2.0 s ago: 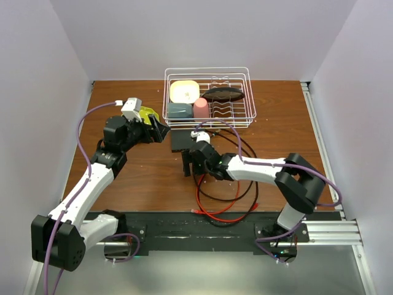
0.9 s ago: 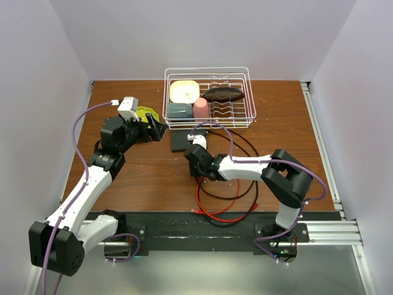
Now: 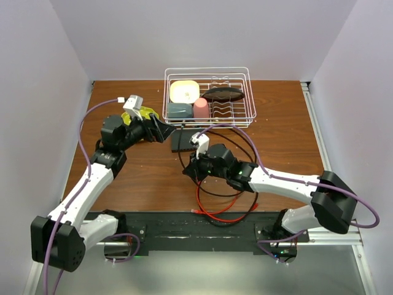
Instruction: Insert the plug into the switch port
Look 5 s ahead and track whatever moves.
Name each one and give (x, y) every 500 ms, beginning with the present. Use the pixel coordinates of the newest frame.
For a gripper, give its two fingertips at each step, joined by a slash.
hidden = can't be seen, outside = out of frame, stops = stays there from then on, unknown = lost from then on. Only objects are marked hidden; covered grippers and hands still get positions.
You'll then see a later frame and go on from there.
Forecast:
black network cable: (216, 160) (215, 159) (214, 158) (212, 159) (209, 160) (208, 161) (208, 161) (208, 162) (208, 162) (208, 162) (219, 156)
robot's left gripper: (160, 123)/(175, 126) (168, 129)/(180, 132) (177, 132)/(180, 133) (180, 131)/(180, 131) (177, 128)/(177, 128) (176, 128)/(176, 128) (176, 129)/(176, 129) (176, 129)/(176, 129) (175, 129)/(175, 129) (175, 130)/(175, 130) (169, 124)/(178, 135)
robot's right gripper: (184, 171)/(184, 171) (182, 170)/(182, 170) (181, 172)/(181, 172) (178, 170)/(185, 164) (181, 144)/(191, 139) (172, 129)/(181, 125) (173, 122)/(179, 120) (173, 119)/(176, 118) (172, 118)/(173, 117) (173, 121)/(173, 121) (195, 113)/(195, 113)

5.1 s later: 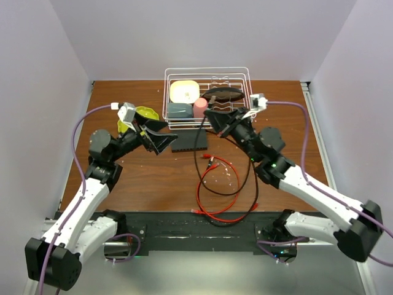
black network switch: (189, 140) (189, 140) (189, 140) (188, 140) (188, 139) (185, 143) (181, 153) (178, 161) stops
black network cable: (221, 155) (239, 163) (244, 166) (241, 165) (240, 162) (239, 159) (238, 156) (236, 156) (236, 159) (236, 168) (233, 172)
robot's left gripper: (167, 123)/(177, 134) (159, 122)/(173, 126) (159, 136)/(174, 135) (163, 145)/(175, 142) (170, 140)/(177, 139) (167, 145)/(171, 144) (171, 167)/(174, 167) (159, 166)/(171, 165) (150, 116)/(170, 118) (158, 133)/(176, 136) (156, 148)/(172, 149)
robot's right gripper: (205, 111)/(205, 111) (218, 133)/(218, 133) (213, 147)/(213, 147) (209, 144)/(209, 144) (207, 139)/(207, 139) (202, 138)/(202, 138) (197, 141)/(197, 141) (190, 147)/(190, 147) (198, 139)/(198, 139) (192, 177)/(192, 177) (187, 189)/(187, 189)

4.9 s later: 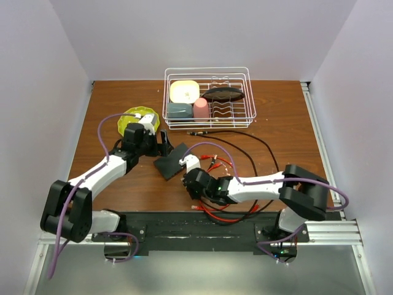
black network cable: (233, 172) (232, 175) (226, 176) stops
robot's left gripper: (155, 146)/(172, 147) (160, 154)/(175, 155) (163, 157)/(172, 158) (160, 157)/(174, 158) (160, 156)/(174, 158) (160, 157)/(174, 158) (161, 157)/(174, 158) (162, 156)/(175, 158) stops
robot's right gripper: (188, 188)/(188, 188) (184, 190)/(184, 190) (183, 190)/(183, 190) (184, 190)/(184, 190) (184, 190)/(184, 190) (181, 189)/(181, 189) stops

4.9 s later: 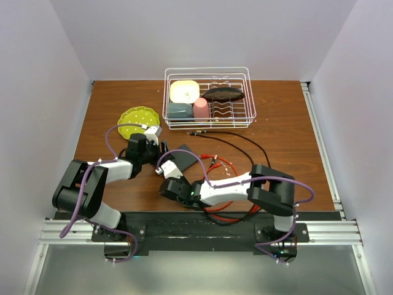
black network switch: (178, 162) (179, 160) (181, 158) (181, 156) (181, 156) (182, 157) (183, 157) (183, 157) (183, 158) (182, 157) (182, 155)
robot's left gripper: (165, 156)/(174, 158) (167, 155)/(174, 157) (169, 153)/(175, 154) (169, 151)/(175, 153) (169, 151)/(175, 153) (170, 150)/(176, 152) (171, 152)/(176, 153) (171, 152)/(177, 153) (172, 150)/(178, 151) (178, 157)/(182, 158) (163, 154)/(177, 155)
robot's right gripper: (181, 186)/(181, 186) (182, 185)/(182, 185) (183, 182)/(183, 182) (184, 180)/(184, 180) (184, 179)/(184, 179) (184, 179)/(184, 179) (183, 180)/(183, 180) (182, 179)/(182, 179) (175, 180)/(175, 180) (176, 176)/(176, 176) (171, 174)/(175, 172)

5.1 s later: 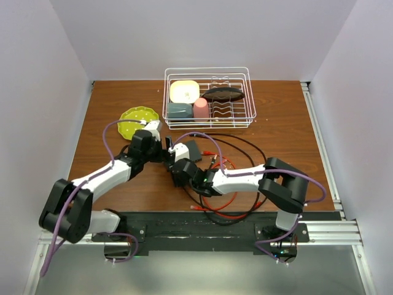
red network cable: (225, 193) (225, 193) (225, 193) (225, 193) (225, 193) (224, 191) (224, 188) (225, 184) (225, 183) (229, 178) (234, 174)
robot's left gripper: (159, 152)/(175, 153) (147, 105)/(168, 107) (156, 133)/(175, 135) (162, 131)/(179, 133) (166, 131)/(182, 134) (166, 132)/(182, 135) stops
robot's right gripper: (172, 176)/(179, 173) (165, 162)/(185, 154) (188, 157)/(209, 152) (211, 159)/(224, 159) (213, 165)/(220, 166) (208, 162)/(213, 162) (205, 158)/(205, 158) (214, 155)/(214, 155) (206, 158)/(215, 159) (202, 153)/(205, 153) (210, 156)/(212, 156)

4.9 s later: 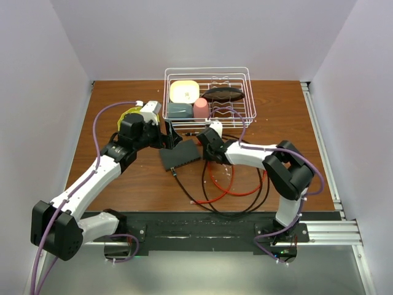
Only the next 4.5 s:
red network cable: (216, 175) (217, 177) (218, 178) (218, 178) (218, 178) (218, 178) (218, 178) (220, 178) (221, 179) (223, 179)
robot's left gripper: (164, 135)/(181, 138) (165, 135)/(181, 138) (172, 135)/(187, 139) (176, 135)/(189, 140) (175, 133)/(188, 138) (181, 133)/(191, 139) (175, 134)/(187, 138) (169, 135)/(183, 139) (167, 135)/(181, 139) (170, 129)/(183, 136)
robot's right gripper: (207, 155)/(209, 154) (215, 157)/(216, 156) (200, 163)/(201, 162) (203, 149)/(204, 148) (204, 142)/(205, 142) (199, 152)/(199, 152) (192, 161)/(202, 157) (193, 161)/(195, 160) (199, 162)/(199, 162) (197, 162)/(197, 162)

